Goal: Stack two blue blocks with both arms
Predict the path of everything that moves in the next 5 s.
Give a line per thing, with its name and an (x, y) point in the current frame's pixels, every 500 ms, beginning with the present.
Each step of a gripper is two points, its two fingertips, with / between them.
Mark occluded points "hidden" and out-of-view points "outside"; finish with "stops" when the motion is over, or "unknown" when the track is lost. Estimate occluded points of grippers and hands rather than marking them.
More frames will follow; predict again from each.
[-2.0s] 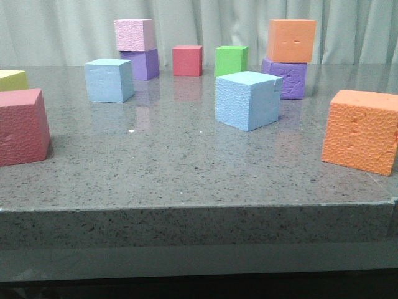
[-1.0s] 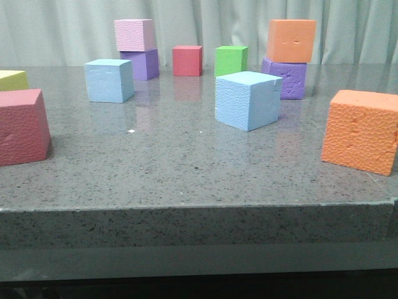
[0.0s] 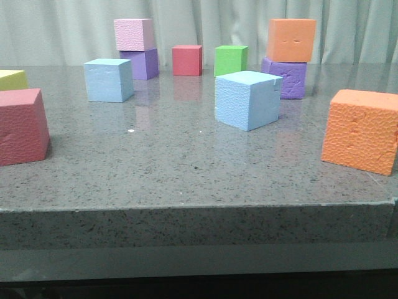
textured light blue foam block: (248, 100) (248, 100) (248, 100) (248, 100) (248, 100) (248, 100) (248, 100) (248, 100) (247, 92) (244, 71) (180, 77)
robot's right gripper: outside outside outside outside outside outside outside/(331, 4) (223, 35)/(260, 39) (219, 79)/(252, 80) (218, 55)/(246, 58) (144, 47)/(177, 51)

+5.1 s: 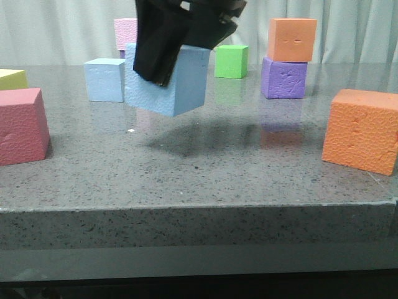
textured light blue foam block: (167, 78) (176, 122) (175, 127) stops
robot's left gripper: outside outside outside outside outside outside outside outside outside outside (100, 36)/(136, 38)
robot's right gripper: (133, 49)/(167, 53) (142, 94)/(175, 93) (135, 89)/(178, 89) outside/(170, 7) outside outside outside outside stops

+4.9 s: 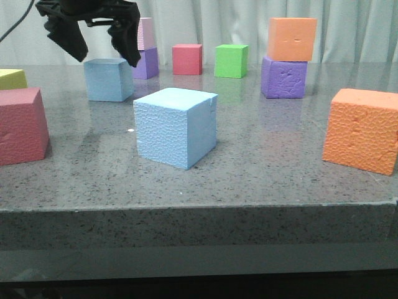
smooth light blue foam block: (109, 80) (109, 80) (112, 80) (113, 80) (119, 58) (117, 5) (111, 0) (148, 19) (172, 49) (173, 67) (173, 68)
robot's left gripper: (98, 32)/(134, 34) (103, 37)/(137, 38) (109, 37)/(134, 37) (110, 37)/(133, 37) (112, 13)/(135, 11) outside outside outside outside outside outside

